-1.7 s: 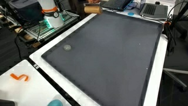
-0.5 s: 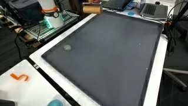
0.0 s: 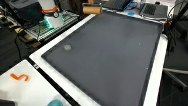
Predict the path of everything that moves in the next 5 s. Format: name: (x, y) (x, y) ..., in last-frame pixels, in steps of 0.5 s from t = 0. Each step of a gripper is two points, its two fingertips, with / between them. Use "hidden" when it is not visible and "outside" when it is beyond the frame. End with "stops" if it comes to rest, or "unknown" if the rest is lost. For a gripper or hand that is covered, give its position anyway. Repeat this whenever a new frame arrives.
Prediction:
wooden hand roller: (92, 7) (91, 8) (90, 8) (89, 10) (80, 17) (77, 26) (76, 34) (73, 37) (73, 37) (74, 35) (74, 34)
black robot gripper: outside outside outside outside outside (77, 10)/(80, 8) (77, 20)/(80, 19) (75, 25)/(78, 23) (76, 25)/(78, 24) (76, 24)/(79, 23) (76, 23)/(79, 22)

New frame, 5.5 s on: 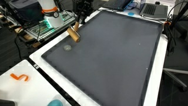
wooden hand roller: (74, 33) (76, 30) (75, 29) (70, 31) (66, 35) (62, 39) (59, 42) (57, 45) (56, 47) stops
black robot gripper: (76, 22)/(79, 21) (78, 20)/(81, 18) (75, 16)/(78, 15) (67, 19)/(70, 18) (59, 24)/(62, 23) (53, 29)/(56, 27) (48, 34)/(51, 32) (44, 38)/(47, 36) (43, 41)/(46, 38) (43, 42)/(46, 39) (43, 43)/(46, 40)

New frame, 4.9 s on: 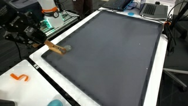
wooden hand roller: (56, 48) (56, 49) (53, 48) (50, 48) (46, 38) (43, 23) (42, 16) (43, 19) (53, 38) (57, 45) (60, 47)
black robot gripper: (43, 43)/(46, 40) (43, 44)/(46, 41) (41, 42)/(44, 39) (38, 40)/(41, 38) (33, 27)/(36, 24) (29, 9)/(32, 7) (27, 0)/(30, 0) (29, 3)/(32, 2) (44, 29)/(47, 26) (51, 38)/(54, 36) (54, 42)/(56, 39)

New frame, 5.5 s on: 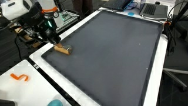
wooden hand roller: (62, 49) (64, 48) (65, 47) (66, 47) (67, 46) (67, 46) (68, 45) (72, 41) (75, 36) (80, 31) (79, 30)
translucent gray putty: (67, 48) (68, 47) (68, 47) (68, 47) (69, 47) (69, 46) (70, 46) (71, 45) stops
black robot gripper: (56, 44)/(59, 42) (58, 44)/(61, 42) (60, 43)/(62, 41) (61, 43)/(64, 41) (62, 43)/(64, 40) (62, 42)/(65, 40) (63, 42)/(66, 39) (67, 38)/(70, 35) (71, 34)/(73, 32) (75, 30)/(78, 28) (75, 28)/(77, 26)

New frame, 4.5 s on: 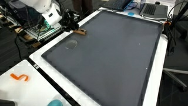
wooden hand roller: (80, 32) (79, 30) (78, 28) (77, 25) (76, 23) (77, 20) (76, 19) (73, 22) (72, 26) (71, 28) (71, 31)
black robot gripper: (76, 30)/(78, 28) (75, 28)/(77, 26) (73, 24)/(75, 22) (71, 19)/(73, 17) (70, 15)/(72, 13) (72, 10)/(74, 8) (73, 6)/(76, 5) (73, 10)/(75, 8) (72, 13)/(75, 12) (72, 16)/(75, 14) (71, 19)/(74, 17)

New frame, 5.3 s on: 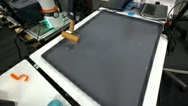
wooden hand roller: (71, 33) (71, 35) (69, 36) (65, 35) (62, 34) (60, 33) (60, 32) (58, 35) (54, 40) (51, 45) (49, 48)
black robot gripper: (71, 21)/(74, 19) (70, 22)/(73, 21) (68, 23)/(71, 21) (63, 23)/(66, 21) (57, 23)/(59, 21) (52, 23)/(55, 21) (50, 23)/(53, 21) (47, 26)/(50, 24) (42, 33)/(45, 31) (37, 40)/(40, 38) (34, 45)/(37, 42)

